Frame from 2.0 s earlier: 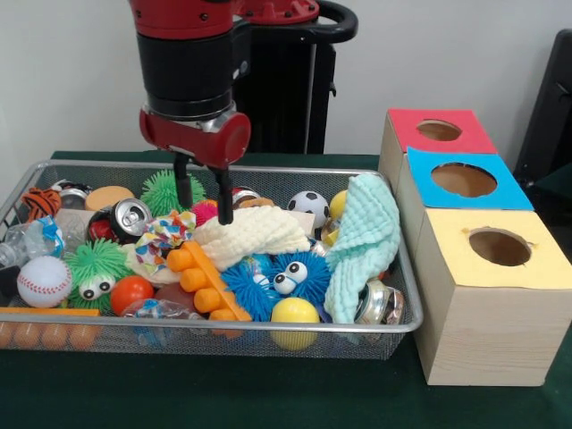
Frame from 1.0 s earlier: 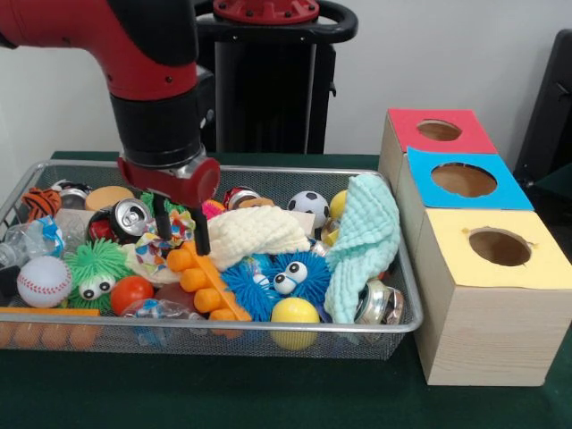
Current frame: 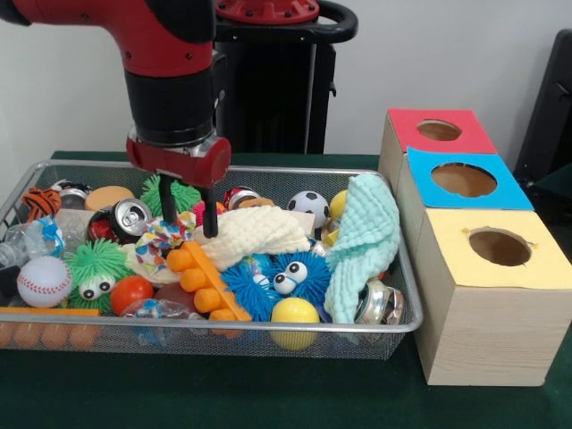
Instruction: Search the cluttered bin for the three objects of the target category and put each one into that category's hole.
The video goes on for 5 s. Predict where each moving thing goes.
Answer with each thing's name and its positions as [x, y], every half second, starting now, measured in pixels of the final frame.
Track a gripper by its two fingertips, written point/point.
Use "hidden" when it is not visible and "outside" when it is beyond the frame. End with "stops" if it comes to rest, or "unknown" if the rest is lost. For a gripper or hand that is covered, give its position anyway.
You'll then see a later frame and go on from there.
gripper: [201, 232]/[170, 223] [189, 215]/[157, 206] [188, 218]/[157, 208] [185, 220]/[154, 210] [186, 212]/[156, 203] [191, 216]/[163, 207] [190, 228]/[161, 220] [180, 228]/[151, 220] [169, 224]/[140, 215] [171, 233]/[142, 225] [180, 244]/[152, 236]

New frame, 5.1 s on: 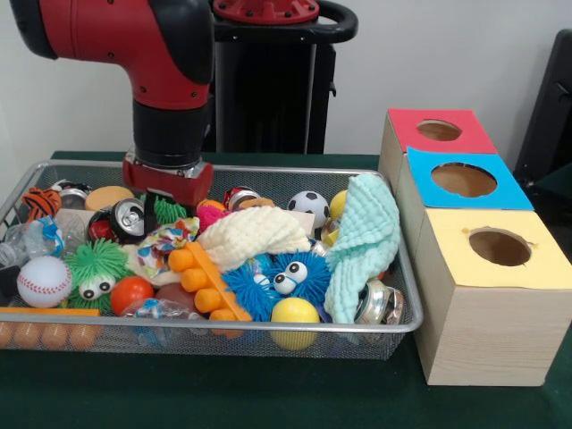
colorful polka-dot crumpled wrapper: [167, 246] [166, 245] [158, 241] [136, 220] [130, 200] [170, 186] [231, 175] [308, 167] [378, 162] [432, 161] [467, 169]
gripper: [180, 245]/[151, 237] [157, 248]/[156, 248] [151, 245]/[151, 245] [127, 225]/[127, 225] [117, 205]/[117, 205] [154, 193]/[154, 193] [221, 183]/[221, 183] [288, 178]/[288, 178] [352, 175]/[352, 175] [402, 174]/[402, 174] [440, 182]/[440, 182]

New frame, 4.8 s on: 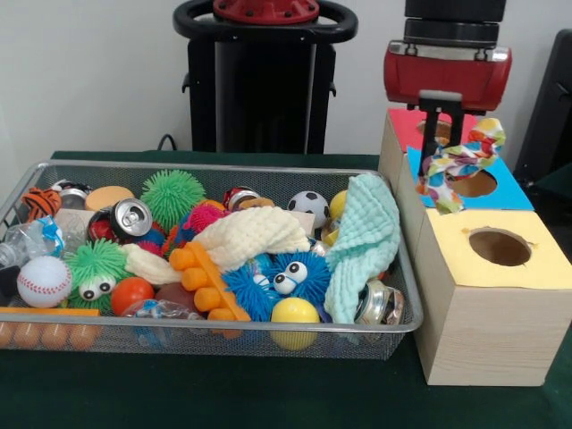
colorful polka-dot crumpled wrapper: [459, 164] [481, 178] [490, 196] [523, 211] [552, 225] [536, 237] [527, 239] [515, 241] [491, 238] [493, 235] [501, 235]
gripper: [426, 178]/[426, 178] [450, 190]/[450, 190] [460, 208]/[460, 208] [490, 219]/[490, 219] [524, 231]/[524, 231] [508, 242]/[508, 242] [497, 244]/[497, 244] [486, 247]/[486, 247] [459, 241]/[459, 241] [462, 239]/[462, 239] [472, 238]/[472, 238]

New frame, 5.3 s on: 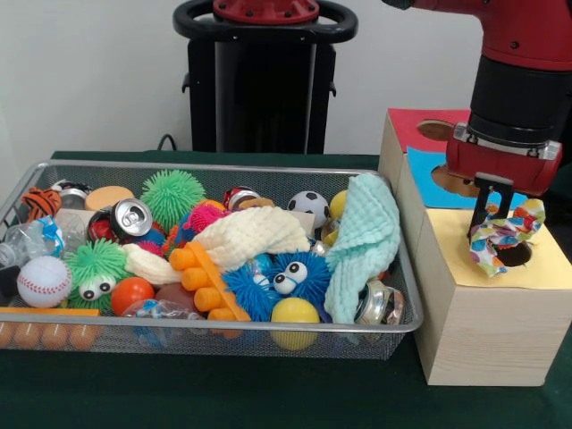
colorful polka-dot crumpled wrapper: [505, 235] [509, 239] [512, 246] [511, 249] [509, 249] [511, 250] [513, 248] [507, 244] [504, 237] [511, 238] [516, 241]
gripper: [475, 239]/[475, 239] [483, 246]/[483, 246] [492, 261]/[492, 261] [486, 266]/[486, 266] [476, 268]/[473, 267] [496, 275]/[464, 266] [488, 272]/[471, 267] [471, 266]/[471, 266] [473, 252]/[473, 252] [504, 253]/[468, 243] [504, 253]/[468, 243]

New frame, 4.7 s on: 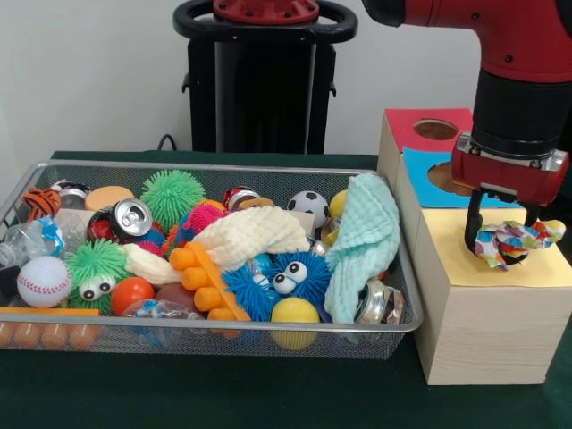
colorful polka-dot crumpled wrapper: [516, 241] [516, 239] [517, 227] [520, 220] [521, 253] [521, 253] [521, 253] [521, 253] [521, 253] [522, 255] [523, 259]
gripper: [504, 253]/[468, 243] [504, 253]/[468, 243] [488, 240]/[488, 240] [491, 232]/[491, 232] [515, 233]/[475, 223] [515, 234]/[475, 223] [518, 226]/[483, 217] [501, 220]/[501, 220] [501, 220]/[501, 220] [507, 225]/[507, 225] [514, 234]/[514, 234]

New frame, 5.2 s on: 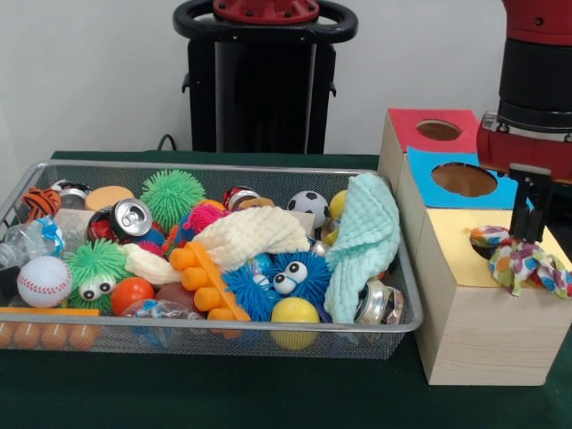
gripper: [516, 237]/[516, 237] [523, 242]/[523, 242] [526, 248]/[526, 248] [504, 256]/[504, 256] [486, 245]/[486, 245] [471, 225]/[471, 225] [460, 218]/[460, 218] [473, 202]/[473, 202] [490, 170]/[490, 170] [480, 192]/[480, 192] [462, 214]/[462, 214]

